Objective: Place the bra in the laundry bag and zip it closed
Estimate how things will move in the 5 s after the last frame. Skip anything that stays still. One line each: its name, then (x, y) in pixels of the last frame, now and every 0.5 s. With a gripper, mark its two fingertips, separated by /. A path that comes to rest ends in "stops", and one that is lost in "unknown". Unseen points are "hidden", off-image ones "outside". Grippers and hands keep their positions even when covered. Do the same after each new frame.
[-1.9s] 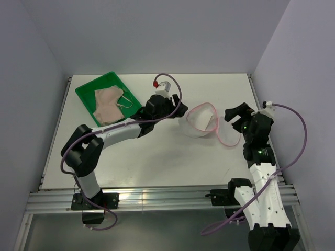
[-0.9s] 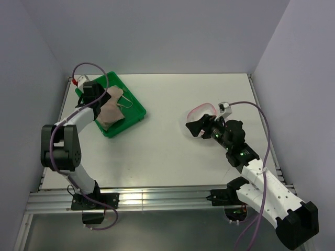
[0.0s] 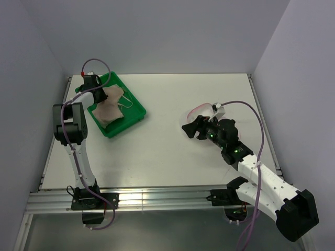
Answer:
pale pink bra: (109, 106) (107, 103) (117, 88) (133, 92) (149, 126) (158, 139) (159, 137) (159, 136) (160, 132) (150, 131) (158, 131)
robot's left gripper: (104, 99)/(105, 98) (103, 98)/(103, 98) (102, 77)/(102, 77) (125, 86)/(125, 86) (147, 125)/(148, 124) (144, 121)/(154, 118) (133, 143)/(141, 141) (123, 145)/(130, 142) (123, 142)/(129, 138) (121, 138)/(132, 135) (125, 129)/(133, 132)
robot's right gripper: (182, 126)/(193, 126) (182, 126)/(193, 125) (183, 125)/(194, 124) (186, 123)/(198, 122) (187, 123)/(199, 123) (175, 132)/(188, 130) (161, 149)/(167, 145) (152, 163)/(162, 151) (152, 152)/(155, 148) (154, 135)/(154, 135) (166, 126)/(166, 126)

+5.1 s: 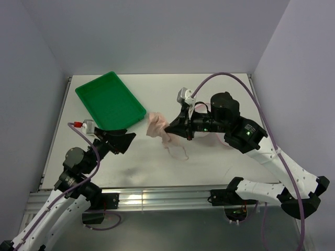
pale pink bra: (161, 131) (156, 150) (161, 155) (162, 157) (162, 159) (156, 163) (154, 164) (161, 160) (162, 161) (158, 168) (161, 155)
robot's left gripper: (126, 129)/(134, 132) (131, 127)/(140, 135) (141, 136)/(146, 150) (146, 138)/(149, 151) (153, 148)/(153, 150) (152, 155)/(152, 155) (155, 157)/(155, 157) (160, 154)/(160, 154) (161, 152)/(161, 152) (161, 154)/(161, 154) (161, 136)/(159, 145)
robot's right gripper: (165, 129)/(165, 129) (170, 145)/(170, 145) (174, 150)/(174, 150) (173, 152)/(173, 152) (174, 150)/(174, 150) (172, 130)/(172, 129) (170, 126)/(179, 115) (173, 146)/(175, 127) (167, 163)/(165, 143) (164, 165)/(162, 147) (165, 148)/(165, 148)

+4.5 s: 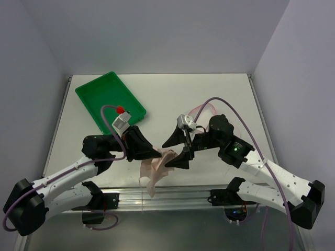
pale pink bra: (157, 168) (161, 154) (179, 122) (202, 98) (212, 99) (214, 103) (208, 110) (201, 117) (196, 123) (193, 123) (187, 119)
white mesh laundry bag with pink trim: (208, 123) (208, 123) (208, 123) (208, 123) (208, 123) (208, 123) (208, 124) (207, 125) (204, 131) (200, 125) (197, 123)
robot's left gripper: (161, 154)/(161, 154) (161, 135)/(159, 145) (149, 122)/(154, 124) (164, 121)/(172, 122) (181, 114)/(188, 115) (188, 115)/(193, 116) (190, 115)/(190, 115) (187, 115)/(187, 115) (188, 112)/(188, 112) (185, 117)/(185, 117) (180, 114)/(180, 114)
robot's right gripper: (164, 165)/(162, 147) (165, 148)/(165, 148) (188, 111)/(188, 111) (215, 92)/(215, 92) (225, 96)/(225, 96) (228, 101)/(228, 101) (218, 107)/(218, 107) (207, 116)/(207, 116) (201, 125)/(201, 125) (193, 120)/(194, 120) (190, 110)/(206, 113)

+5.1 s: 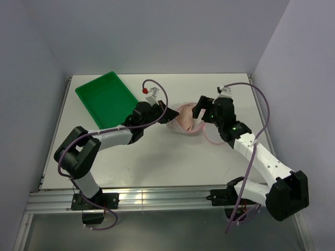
pale pink bra: (186, 118) (184, 117) (184, 117) (184, 117) (180, 116) (185, 133) (184, 134) (182, 134) (180, 134) (177, 133) (175, 132)
white mesh laundry bag with pink trim: (196, 122) (194, 122) (194, 122) (195, 120) (192, 119) (198, 131) (196, 131) (187, 130) (183, 130) (179, 129) (177, 127)
robot's left gripper: (178, 113)/(178, 113) (176, 111)/(176, 111) (177, 111)/(177, 111) (177, 111)/(177, 111) (173, 110)/(173, 110) (178, 129)/(178, 129) (181, 128)/(181, 128) (176, 126)/(176, 126) (168, 127)/(168, 127) (166, 122)/(166, 122) (166, 117)/(166, 117)
robot's right gripper: (194, 109)/(210, 113) (226, 131)/(236, 140) (223, 137)/(228, 142) (225, 131)/(225, 131) (232, 119)/(232, 119) (233, 126)/(233, 126) (226, 125)/(226, 125) (204, 117)/(204, 117) (165, 117)/(180, 115) (197, 121)/(211, 125) (192, 125)/(202, 131)

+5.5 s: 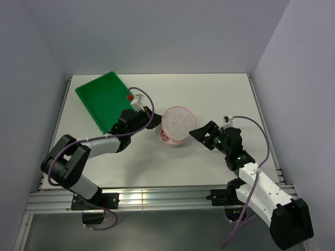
white mesh laundry bag with pink trim: (177, 126) (177, 126) (177, 126) (177, 126) (178, 126) (179, 126) (180, 126) (182, 125) (183, 125) stops
robot's left gripper: (164, 117)/(164, 117) (163, 117)/(163, 117) (162, 116)/(162, 116) (156, 111)/(163, 109) (177, 136)/(179, 137) (188, 148)/(192, 148) (187, 142)/(191, 142) (185, 143)/(191, 142) (189, 141)/(193, 140) stops
robot's right gripper: (190, 132)/(198, 138) (187, 131)/(193, 135) (190, 132)/(190, 132) (191, 131)/(191, 131) (191, 131)/(191, 131) (192, 131)/(192, 131) (192, 131)/(192, 131) (193, 131)/(193, 131) (194, 132)/(194, 132) (194, 133)/(194, 133) (194, 135)/(194, 135)

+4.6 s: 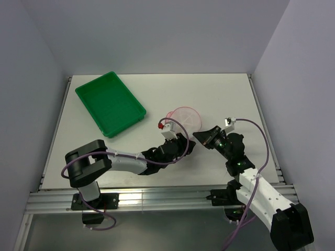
white mesh laundry bag with pink trim: (184, 126) (185, 127) (185, 128) (181, 131) (178, 132) (176, 130) (174, 130) (178, 130) (176, 131) (172, 131) (169, 131)
robot's left gripper: (190, 143)/(195, 142) (189, 142)/(193, 141) (191, 142)/(191, 142) (188, 147)/(188, 147) (176, 148)/(176, 148) (167, 145)/(167, 145) (173, 140)/(173, 140) (179, 137)/(179, 137) (178, 142)/(178, 142) (167, 142)/(167, 142) (164, 145)/(164, 145)
robot's right gripper: (194, 133)/(194, 133) (194, 135)/(194, 135) (194, 135)/(194, 135) (192, 138)/(192, 138) (192, 137)/(192, 137) (190, 134)/(190, 134) (187, 127)/(197, 129) (188, 136)/(195, 139) (183, 136)/(185, 137) (191, 131)/(191, 131) (185, 120)/(192, 123)

